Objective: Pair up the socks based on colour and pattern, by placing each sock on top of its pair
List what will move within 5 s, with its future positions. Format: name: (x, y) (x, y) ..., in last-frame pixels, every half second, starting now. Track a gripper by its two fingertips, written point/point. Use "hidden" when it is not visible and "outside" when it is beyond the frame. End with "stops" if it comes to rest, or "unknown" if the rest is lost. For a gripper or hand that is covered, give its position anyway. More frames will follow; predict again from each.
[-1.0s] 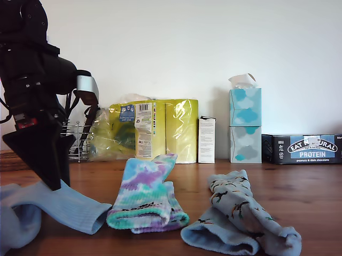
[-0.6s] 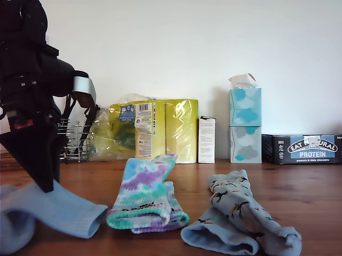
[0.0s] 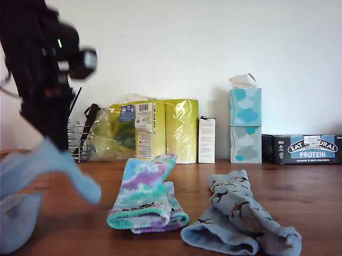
plain light blue sock: (37, 172) (36, 128) (34, 77) (28, 110) (11, 178) (9, 203) (11, 202) (11, 202) (14, 202) (31, 203) (51, 200)
plain light blue sock: (14, 222) (15, 222) (15, 222) (15, 221) (12, 220) (20, 223) (22, 220) (22, 220) (27, 218) (51, 208) (74, 202)
left black gripper: (61, 151)/(66, 149) (58, 98)/(65, 96) (41, 42)/(49, 40) (32, 84)/(41, 81) (9, 156)/(16, 152) (0, 195)/(0, 192) (3, 191)/(7, 184) (20, 133)/(31, 131) (11, 191)/(20, 188) (52, 200)/(58, 197) (83, 197)/(88, 195)

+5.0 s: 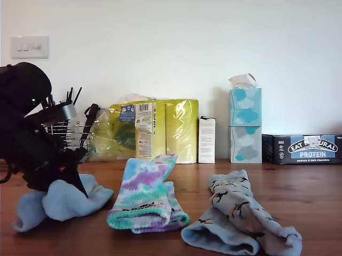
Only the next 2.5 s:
left black gripper: (83, 199)/(88, 197) (80, 173)/(85, 171) (68, 94)/(73, 91) outside outside outside

